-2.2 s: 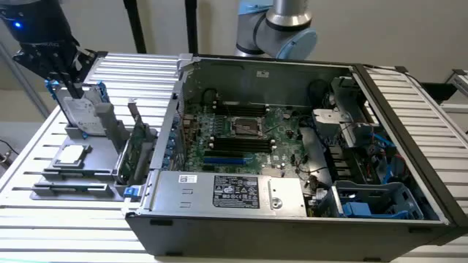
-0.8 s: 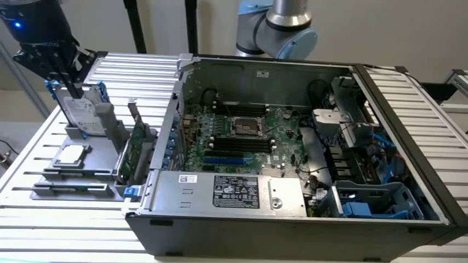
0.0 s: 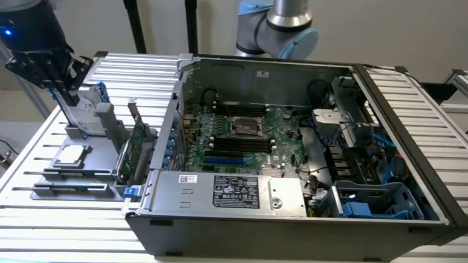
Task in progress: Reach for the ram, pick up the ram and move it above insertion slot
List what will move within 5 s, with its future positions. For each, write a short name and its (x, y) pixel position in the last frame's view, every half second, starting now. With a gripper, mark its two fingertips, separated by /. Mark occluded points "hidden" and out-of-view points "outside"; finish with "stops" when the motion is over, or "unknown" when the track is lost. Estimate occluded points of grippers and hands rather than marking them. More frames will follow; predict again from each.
gripper: (76, 102)/(76, 102) (72, 110)/(71, 110) (66, 119)/(66, 119) (61, 129)/(60, 129) (56, 138)/(55, 138) (52, 144)/(52, 144) (52, 145)/(52, 145) stops

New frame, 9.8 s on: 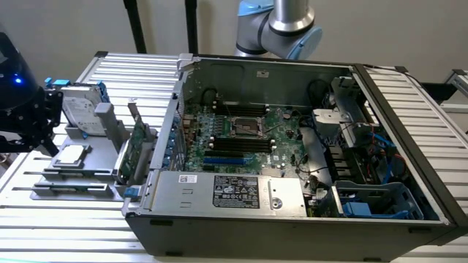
gripper: (53, 154)/(53, 154) (54, 154)/(54, 154) (55, 154)/(55, 154) (56, 152)/(55, 153) (58, 150)/(52, 159) (60, 151)/(51, 164) (62, 155)/(53, 167) (64, 158)/(56, 171) (66, 161)/(58, 174) (68, 164)/(60, 177) (70, 168)/(62, 180)

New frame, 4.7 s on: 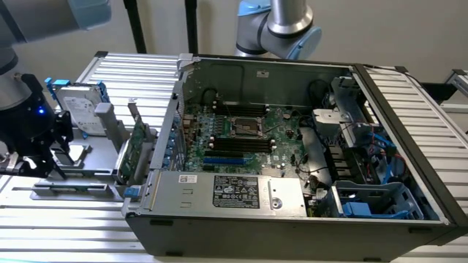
gripper: (69, 166)/(61, 178) (70, 169)/(63, 182) (72, 172)/(65, 185) (74, 175)/(67, 188) (76, 178)/(69, 190) (77, 180)/(71, 193) (79, 182)/(72, 195) (79, 183)/(73, 195) (78, 183)/(73, 195) (77, 187)/(74, 193) (77, 189)/(75, 191)

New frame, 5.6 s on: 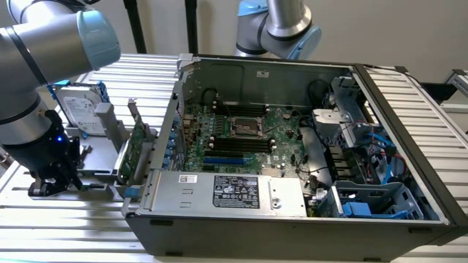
green RAM stick: (71, 188) (70, 187) (70, 186) (67, 184) (64, 180) (61, 176) (57, 170) (57, 163) (58, 155) (59, 146) (62, 136)
gripper: (76, 189)/(76, 190) (76, 189)/(76, 190) (76, 188)/(75, 190) (74, 186)/(74, 188) (72, 183)/(71, 184) (68, 177)/(67, 179) (65, 170)/(64, 172) (64, 163)/(63, 164) (65, 155)/(64, 156) (68, 146)/(67, 147) (72, 136)/(71, 137)

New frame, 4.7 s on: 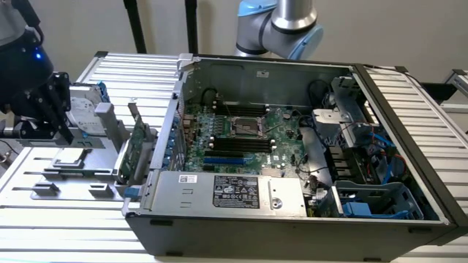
green RAM stick: (60, 142) (63, 132) (68, 121) (75, 111) (88, 107) (103, 106) (119, 105) (135, 105) (152, 105) (168, 106) (184, 107)
gripper: (69, 142)/(68, 144) (74, 132)/(73, 133) (80, 121)/(79, 122) (88, 109)/(88, 111) (101, 103)/(101, 104) (117, 102)/(117, 103) (134, 102)/(134, 103) (151, 102)/(151, 104) (168, 102)/(167, 104) (184, 103)/(184, 104) (200, 104)/(200, 105)

